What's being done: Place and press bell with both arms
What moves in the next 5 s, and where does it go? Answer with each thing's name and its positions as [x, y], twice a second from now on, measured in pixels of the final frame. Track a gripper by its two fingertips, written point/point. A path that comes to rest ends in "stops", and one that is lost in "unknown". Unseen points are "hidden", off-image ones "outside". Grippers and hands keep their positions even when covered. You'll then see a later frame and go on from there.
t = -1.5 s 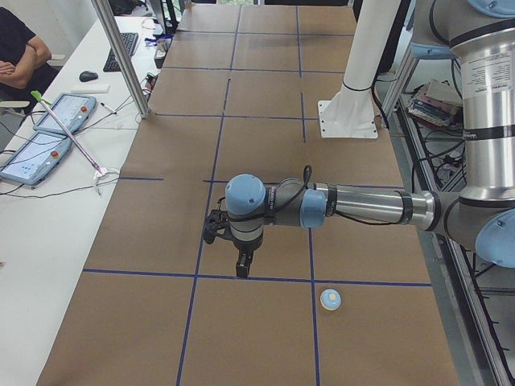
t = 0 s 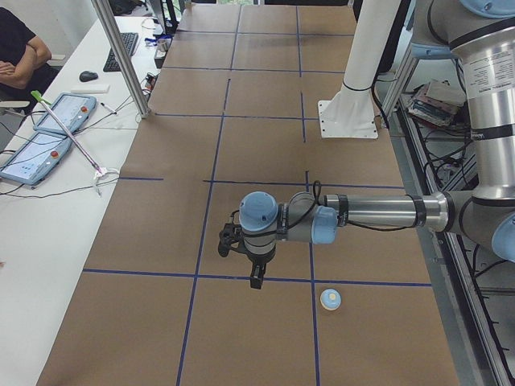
small blue and white bell: [331, 299] [331, 299] [331, 299] [331, 299] [331, 299] [331, 299] [331, 299] hidden hidden [250, 121] [243, 111]
left gripper: [256, 288]/[257, 281] [284, 302]/[285, 293] [312, 315]/[312, 305] [323, 316]/[322, 302] [329, 317]/[327, 299] [328, 316]/[327, 300] [323, 304]/[323, 292] [298, 245]/[298, 234] [273, 186]/[273, 177] [255, 136]/[254, 129] [244, 118]/[243, 111]

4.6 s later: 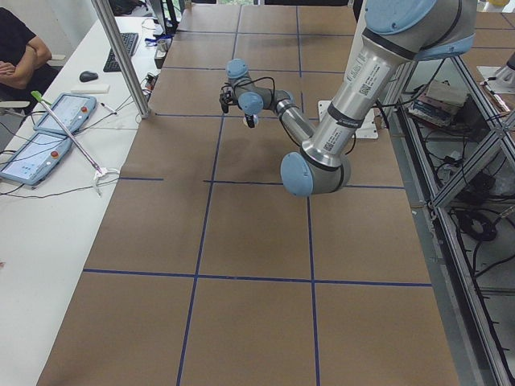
small blue and white bell: [250, 121] [241, 109] [241, 110] [242, 112] [243, 112] [243, 113] [243, 113] hidden hidden hidden hidden
left gripper: [252, 127]/[250, 120] [242, 115]/[241, 109] [243, 116]/[241, 109] [244, 117]/[242, 111] [245, 117]/[244, 110] [242, 115]/[241, 108] [239, 115]/[238, 109] [243, 136]/[244, 130] [248, 156]/[249, 151] [251, 164]/[252, 159] [253, 164]/[254, 159]
right gripper: outside outside outside outside outside outside outside outside [249, 57]/[249, 55] [246, 74]/[246, 73] [243, 101]/[243, 99]

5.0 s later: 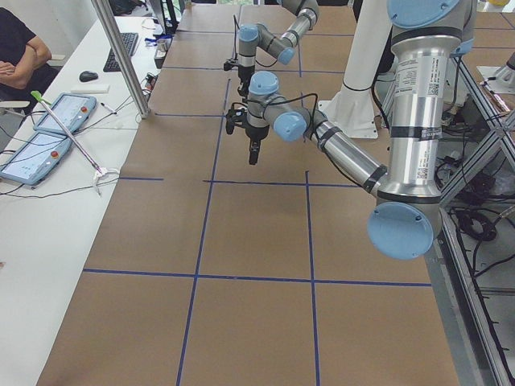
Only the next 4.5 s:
left gripper: [253, 164]/[254, 159] [254, 164]/[255, 159] [254, 164]/[256, 160] [252, 172]/[254, 167] [248, 182]/[250, 177] [230, 220]/[234, 214] [231, 250]/[234, 244] [237, 266]/[240, 260] [246, 272]/[248, 264] [247, 271]/[250, 263]
right gripper: [243, 101]/[243, 100] [243, 105]/[243, 104] [243, 108]/[243, 106] [243, 79]/[243, 77] [243, 49]/[243, 47] [252, 15]/[252, 13] outside outside outside outside

